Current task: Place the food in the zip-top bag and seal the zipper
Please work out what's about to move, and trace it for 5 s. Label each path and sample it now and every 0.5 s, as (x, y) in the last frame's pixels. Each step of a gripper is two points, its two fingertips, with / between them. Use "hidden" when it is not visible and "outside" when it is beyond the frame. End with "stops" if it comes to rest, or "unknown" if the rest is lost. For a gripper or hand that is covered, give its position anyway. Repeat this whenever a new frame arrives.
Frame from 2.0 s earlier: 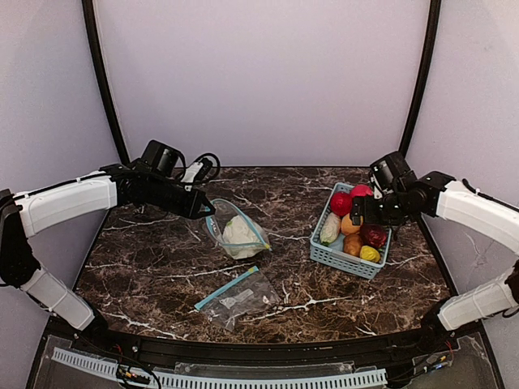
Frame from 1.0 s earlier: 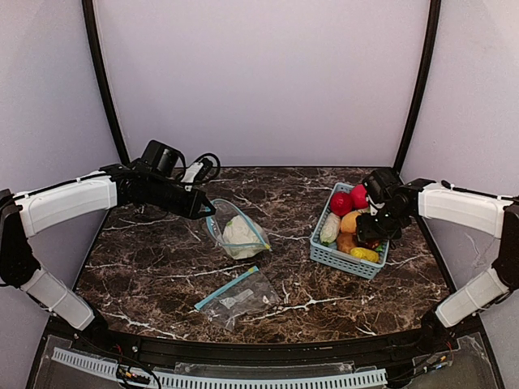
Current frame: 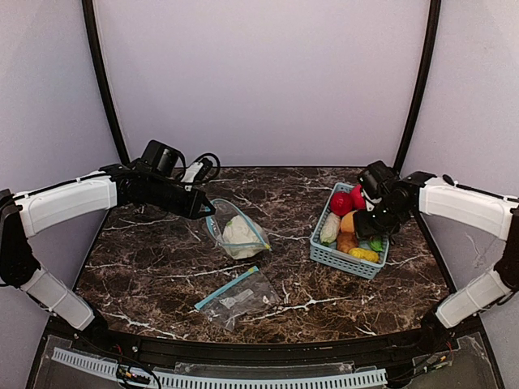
large clear zip-top bag: (236, 230) (237, 230) (237, 230) (237, 230) (234, 229) (231, 228) (232, 228) (234, 231) (240, 239) (235, 250) (235, 252)
pale white-green cabbage: (242, 237) (242, 237) (242, 238) (242, 237) (239, 233) (237, 233) (237, 233) (240, 238) (250, 253) (247, 262) (246, 263)
dark red apple: (367, 224) (268, 212) (232, 229) hidden (231, 232) (230, 233) (231, 233) (232, 235) (233, 238) (222, 253) (220, 254)
robot's left gripper: (214, 211)/(214, 211) (217, 211)/(217, 211) (217, 211)/(217, 211) (217, 211)/(218, 211) (215, 210)/(216, 210) (214, 210)/(214, 210) (214, 210)/(214, 210) (212, 210)/(213, 210) (214, 211)/(215, 211) (204, 209)/(227, 217) (187, 240)/(212, 243)
robot's right gripper: (356, 232)/(378, 229) (266, 229)/(287, 219) (228, 239)/(249, 229) (225, 242)/(250, 231) (234, 241)/(261, 231) (241, 240)/(267, 231) (254, 235)/(272, 230) (256, 230)/(256, 230) (252, 237)/(253, 237) (250, 245)/(250, 244) (248, 245)/(248, 245)

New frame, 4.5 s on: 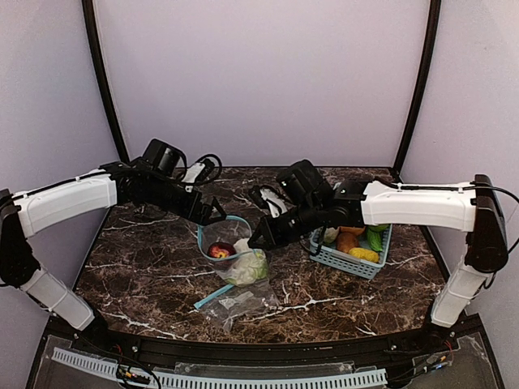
robot's left gripper: (202, 209)/(225, 217) (188, 242)/(212, 244) (190, 254)/(218, 258) (190, 244)/(219, 249) (197, 247)/(225, 252) (197, 229)/(227, 233) (198, 226)/(221, 230) (213, 234)/(214, 235) (216, 235)/(217, 235) (217, 234)/(218, 234) (213, 230)/(214, 230)
robot's right gripper: (250, 244)/(250, 244) (248, 246)/(248, 246) (250, 247)/(251, 247) (252, 251)/(252, 251) (251, 250)/(251, 250) (254, 247)/(254, 247) (257, 246)/(257, 246) (254, 246)/(265, 244) (227, 238)/(256, 228) (223, 248)/(250, 237) (223, 246)/(252, 235)

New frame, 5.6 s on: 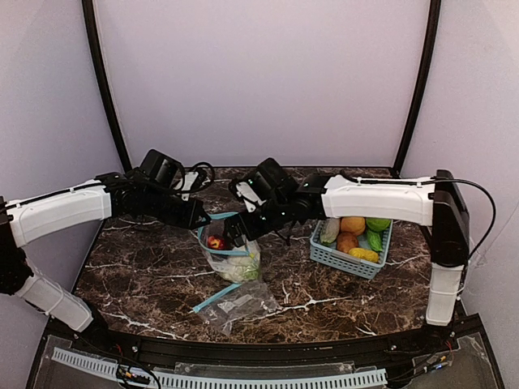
large clear zip-top bag: (230, 246) (224, 239) (221, 236) stops
small clear zip-top bag: (236, 304) (230, 296) (226, 291) stops
pale white-green cabbage: (240, 260) (234, 252) (229, 247) stops
dark red apple: (218, 245) (215, 233) (211, 227) (210, 229) (210, 229) (210, 229) (210, 229) (210, 229) (210, 229) (209, 231) (206, 232)
green apple: (378, 219) (378, 219) (378, 219) (377, 219) (377, 219) (379, 214) (354, 202) (275, 201) (210, 217) (211, 223) (214, 228)
robot's left gripper: (209, 221)/(209, 221) (209, 207)/(210, 208) (204, 208)/(205, 209) (204, 210)/(205, 210) stops
robot's right gripper: (225, 236)/(254, 223) (271, 202)/(303, 193) (346, 213)/(377, 212) (362, 217)/(390, 216) (367, 213)/(392, 214) (368, 211)/(390, 212) (361, 186)/(383, 187) (263, 203)/(284, 191) (197, 223)/(217, 205) (204, 228)/(224, 211) (208, 227)/(229, 213)

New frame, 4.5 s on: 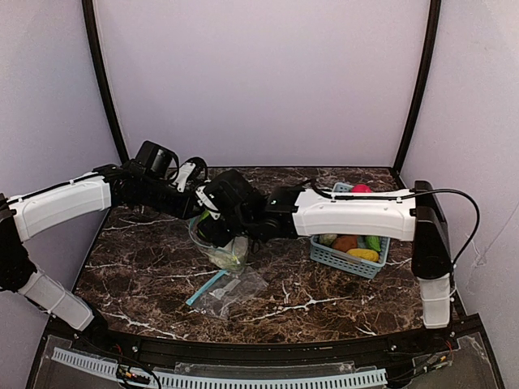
large clear zip-top bag: (220, 237) (219, 237) (219, 237) (219, 237) (219, 237) (219, 237) (218, 233) (218, 230) (216, 232) (212, 232) (211, 231)
pale white-green cabbage: (229, 248) (228, 248) (228, 248) (228, 248) (228, 248) (228, 248) (228, 246) (229, 246) (226, 245) (221, 242) (219, 241)
dark red apple: (209, 231) (206, 232) (206, 232) (206, 232) (206, 233) (206, 233) (206, 231) (205, 229) (205, 229) (201, 227) (199, 226)
green apple: (211, 224) (214, 229) (213, 233) (213, 238) (213, 240) (213, 240) (213, 233) (214, 225) (216, 228) (208, 233) (204, 234)
robot's left gripper: (203, 211)/(204, 211) (201, 212)/(202, 213) (200, 213)/(201, 214) (200, 213)/(201, 214) (200, 212)/(201, 212) (200, 212)/(200, 212) (199, 211)/(200, 211) (187, 197)/(187, 197) (191, 203)/(191, 203) (192, 207)/(193, 207) (193, 207)/(194, 207)
robot's right gripper: (204, 228)/(224, 211) (208, 227)/(229, 213) (210, 231)/(230, 218) (206, 238)/(234, 217) (230, 222)/(258, 207) (230, 262)/(243, 251) (239, 259)/(240, 258) (244, 233)/(245, 233) (252, 243)/(252, 243) (264, 235)/(288, 224) (339, 225)/(363, 222)

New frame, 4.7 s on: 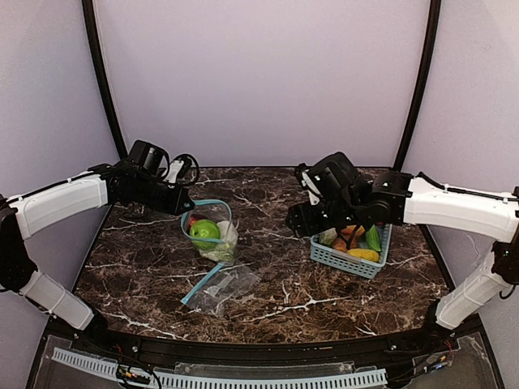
bumpy green cucumber: (371, 237) (371, 237) (372, 237) (371, 236) (373, 232) (380, 225) (342, 219) (266, 216) (223, 212) (209, 211) (208, 211)
robot's right gripper: (288, 221)/(313, 213) (356, 228)/(378, 227) (369, 236)/(382, 235) (365, 235)/(377, 233) (365, 234)/(378, 232) (372, 228)/(383, 226) (362, 204)/(372, 202) (265, 217)/(273, 212) (215, 219)/(222, 211) (207, 218)/(215, 211) (206, 218)/(213, 211)

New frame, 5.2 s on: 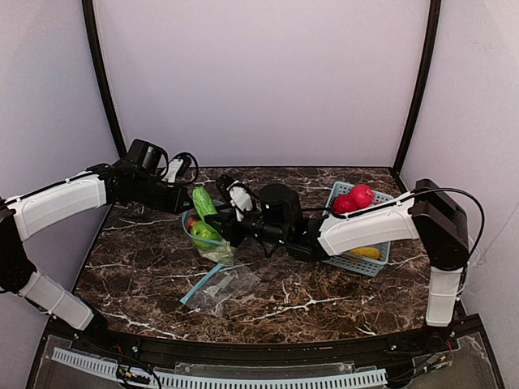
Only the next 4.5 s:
pale white-green cabbage: (219, 241) (219, 242) (221, 242) (222, 242) (223, 241) (221, 241) (218, 242) (218, 242) (218, 242) (230, 248)
bumpy green cucumber: (208, 211) (214, 220) (216, 218) (218, 218) (219, 217) (219, 218) (217, 220) (216, 219) (214, 218) (225, 214)
robot's right gripper: (206, 218)/(214, 212) (214, 228)/(222, 221) (219, 227)/(226, 219) (224, 226)/(230, 217) (226, 229)/(235, 216) (227, 227)/(243, 208) (235, 234)/(256, 220) (229, 250)/(243, 242) (231, 243)/(233, 242) (242, 238)/(243, 237)

